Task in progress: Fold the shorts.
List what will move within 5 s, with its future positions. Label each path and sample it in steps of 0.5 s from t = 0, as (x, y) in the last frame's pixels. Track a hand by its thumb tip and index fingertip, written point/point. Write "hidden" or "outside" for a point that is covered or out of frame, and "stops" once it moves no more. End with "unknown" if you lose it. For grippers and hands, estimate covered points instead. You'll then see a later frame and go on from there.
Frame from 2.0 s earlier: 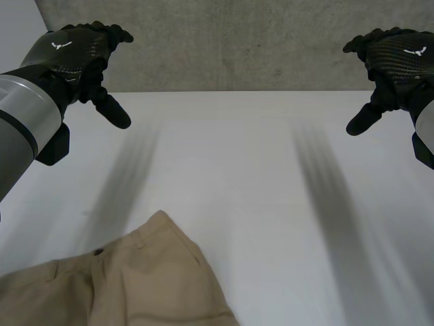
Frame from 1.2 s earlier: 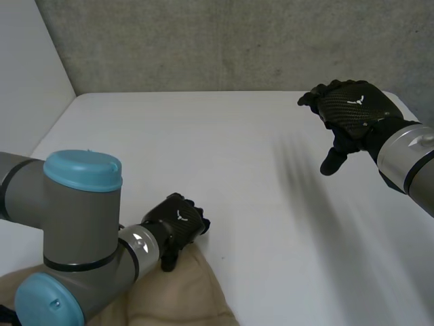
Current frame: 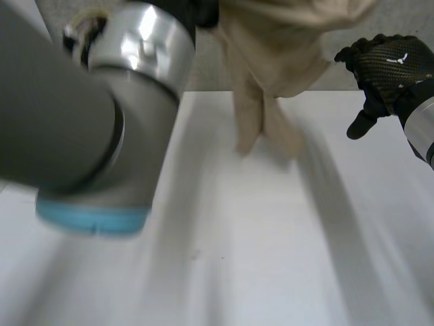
khaki shorts: (279, 48) (266, 144) (261, 182) (261, 182) (261, 161) (255, 121) (285, 212) (284, 213) (279, 207) (258, 183) (238, 160)
left black-gloved robot hand: (216, 20)/(227, 0) (174, 130)/(191, 67) (153, 178)/(167, 103) (146, 185)/(150, 117) (129, 174)/(130, 105) (81, 134)/(71, 56) (122, 165)/(122, 95) (190, 196)/(200, 142) (200, 189)/(208, 163) (178, 137)/(186, 111) (155, 85)/(163, 59)
right black-gloved robot hand: (351, 135)/(336, 59) (353, 139)/(334, 63) (310, 185)/(286, 121) (237, 259)/(209, 213) (239, 239)/(213, 203) outside (374, 171)/(373, 115) (337, 182)/(313, 136) (325, 177)/(316, 157) (321, 129)/(312, 105) (318, 81)/(307, 53)

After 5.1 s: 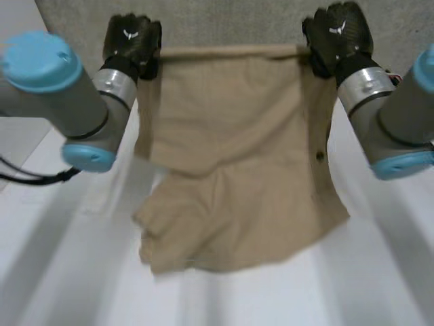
khaki shorts: (234, 155) (234, 178) (234, 178) (234, 178) (234, 177) (234, 179) (234, 179) (234, 179) (235, 178) (235, 177) (233, 192)
left black-gloved robot hand: (151, 75)/(159, 49) (159, 113)/(167, 46) (178, 251)/(192, 190) (174, 251)/(186, 207) (170, 252)/(180, 224) (156, 217)/(163, 185) (155, 226)/(162, 177) (162, 269)/(175, 212) (164, 268)/(176, 224) (163, 255)/(172, 228) (145, 242)/(150, 223)
right black-gloved robot hand: (317, 72)/(307, 42) (317, 140)/(299, 81) (329, 207)/(311, 174) (329, 200)/(317, 176) (329, 194)/(322, 178) (333, 211)/(316, 181) (334, 212)/(318, 187) (332, 199)/(321, 184) (331, 192)/(323, 180) (331, 188)/(324, 176) (364, 205)/(357, 194)

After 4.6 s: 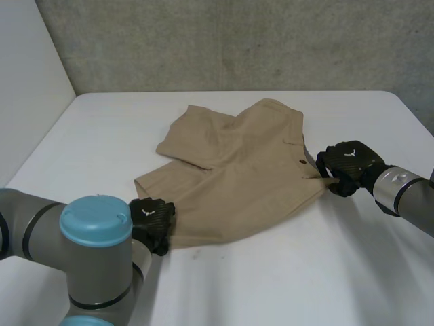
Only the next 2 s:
khaki shorts: (235, 177) (232, 196) (229, 207) (224, 207) (224, 195)
left black-gloved robot hand: (163, 252)/(172, 229) (141, 240)/(145, 222) (132, 216)/(133, 203) (142, 177)/(142, 166) (128, 171)/(128, 160)
right black-gloved robot hand: (331, 187)/(324, 175) (373, 210)/(365, 199) (377, 244)/(364, 223) (325, 296)/(300, 249) (345, 217)/(335, 195)

